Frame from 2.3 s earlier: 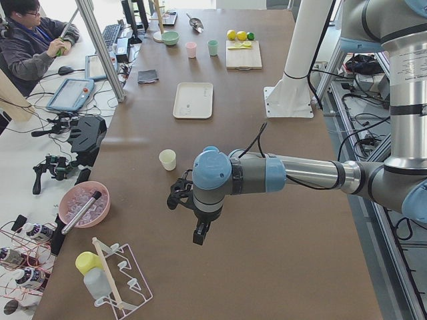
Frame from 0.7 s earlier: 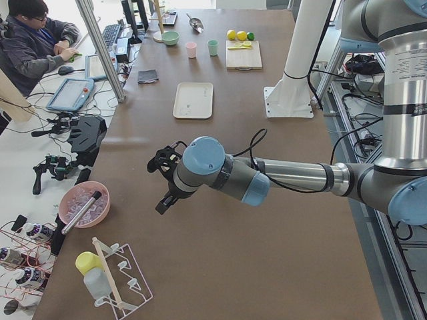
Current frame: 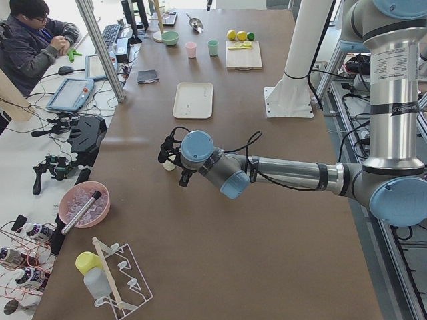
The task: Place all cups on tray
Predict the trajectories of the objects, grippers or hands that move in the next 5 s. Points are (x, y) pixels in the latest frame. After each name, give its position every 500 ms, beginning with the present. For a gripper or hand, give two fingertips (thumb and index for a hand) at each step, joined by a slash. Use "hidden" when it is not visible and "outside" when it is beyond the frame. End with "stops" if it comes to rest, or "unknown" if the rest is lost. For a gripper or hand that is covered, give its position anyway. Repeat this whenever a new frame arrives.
blue cup: hidden (211, 157) (211, 157) (210, 152) (207, 135) (205, 117) (203, 108) stops
robot's left gripper: (184, 180)/(193, 159) (195, 166)/(200, 147) (204, 164)/(208, 148) (208, 167)/(211, 158) (209, 161)/(210, 160) (201, 130)/(201, 130) (204, 108)/(204, 107) (203, 108)/(203, 107) (201, 111)/(202, 106) (186, 110)/(190, 98) (176, 127)/(183, 113)
robot's right gripper: (208, 11)/(208, 8) (207, 24)/(208, 18) (207, 25)/(208, 20) (207, 25)/(208, 20) (207, 25)/(208, 20) (207, 25)/(208, 20) (207, 26)/(208, 20) (202, 28)/(203, 22) (193, 31)/(194, 25) (186, 33)/(188, 26) (189, 42)/(190, 35)

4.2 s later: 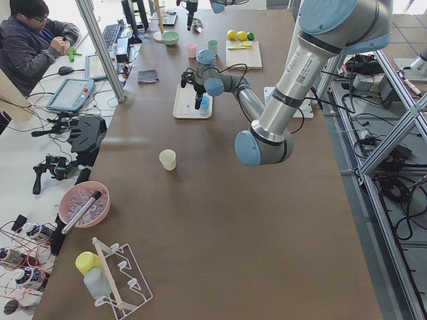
pink cup: (191, 49) (191, 49) (191, 49) (191, 49) (191, 49) hidden hidden hidden hidden hidden (186, 83)
hand on the left: (61, 39)/(64, 43) (61, 39)/(64, 44) (61, 39)/(64, 44) (61, 39)/(64, 44) (56, 42)/(58, 46) (43, 49)/(46, 53) outside outside outside outside outside
hand on the right: (63, 43)/(61, 52) (63, 43)/(61, 52) (63, 43)/(61, 52) (63, 43)/(61, 52) (57, 37)/(54, 45) (42, 24)/(39, 28) (36, 16)/(32, 15) (36, 16)/(32, 10) stops
robot's left gripper: (196, 109)/(199, 99) (180, 119)/(186, 106) (175, 129)/(182, 114) (174, 129)/(182, 115) (174, 129)/(182, 115) (174, 130)/(182, 115) (174, 130)/(182, 116) (175, 131)/(182, 116) (173, 132)/(180, 118) (163, 150)/(171, 136) (156, 167)/(165, 153)
robot's right gripper: (189, 31)/(191, 25) (186, 36)/(187, 30) (191, 46)/(191, 39) (191, 49)/(191, 43) (190, 48)/(190, 48) (186, 53)/(186, 53) (186, 71)/(186, 70) (186, 80)/(187, 76) (177, 68)/(181, 61) (177, 40)/(178, 33) (185, 23)/(184, 16)

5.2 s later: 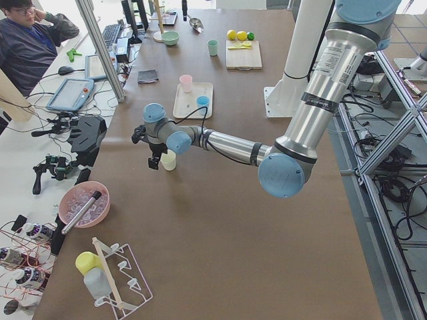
pale yellow cup: (168, 160) (168, 160) (169, 145) (171, 122) (181, 105) stops
green cup: (213, 47) (213, 47) (213, 47) (213, 47) (213, 47) (213, 47) (213, 47) (213, 47) (213, 47) (213, 47) (209, 55)
robot's left gripper: (157, 169)/(165, 154) (163, 170)/(171, 158) (165, 163)/(165, 161) (165, 130)/(165, 130) (178, 111)/(178, 110) (182, 109)/(182, 109) (167, 107)/(171, 98) (145, 113)/(155, 101) (143, 122)/(154, 109) stops
robot's right gripper: (185, 22)/(185, 16) (186, 22)/(185, 16) (186, 22)/(185, 16) (190, 22)/(189, 16) (194, 20)/(193, 14) (195, 20)/(194, 14) (197, 21)/(196, 15) (205, 27)/(205, 22) (212, 39)/(212, 33) (214, 45)/(214, 39) (212, 47)/(212, 47)

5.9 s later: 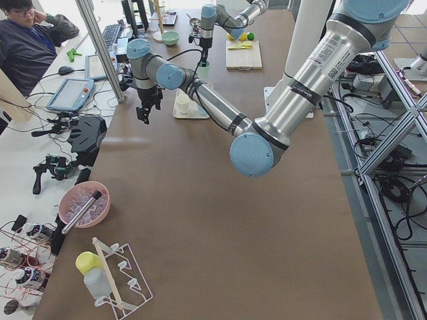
green cup: (203, 70) (202, 81) (202, 85) stops
robot's left gripper: (147, 124)/(158, 111) (149, 126)/(160, 113) (150, 127)/(160, 114) (143, 145)/(155, 130) (160, 196)/(172, 177) (192, 225)/(199, 203) (199, 230)/(205, 206) (198, 228)/(204, 205) stops
robot's right gripper: (203, 68)/(204, 67) (202, 79)/(202, 78) (196, 76)/(198, 72) (186, 44)/(188, 38) (195, 11)/(194, 5) (215, 8)/(214, 2) stops

